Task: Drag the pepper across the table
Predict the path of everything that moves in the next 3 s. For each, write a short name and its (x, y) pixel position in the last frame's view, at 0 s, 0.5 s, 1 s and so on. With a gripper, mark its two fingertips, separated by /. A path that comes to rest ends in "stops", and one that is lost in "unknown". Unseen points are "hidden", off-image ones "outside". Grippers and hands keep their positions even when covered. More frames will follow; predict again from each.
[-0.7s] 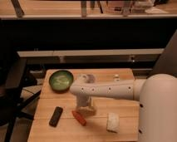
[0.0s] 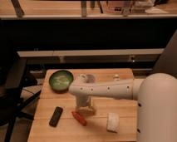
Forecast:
red pepper: (79, 118) (79, 118) (79, 118) (79, 118) (79, 120) (82, 119) (85, 115)
robot's right gripper: (93, 110)/(75, 111) (92, 109)/(73, 111) (88, 111)/(69, 115) (85, 118)/(67, 124) (81, 118)/(73, 121) (81, 116)/(80, 116) (83, 113)/(82, 113)

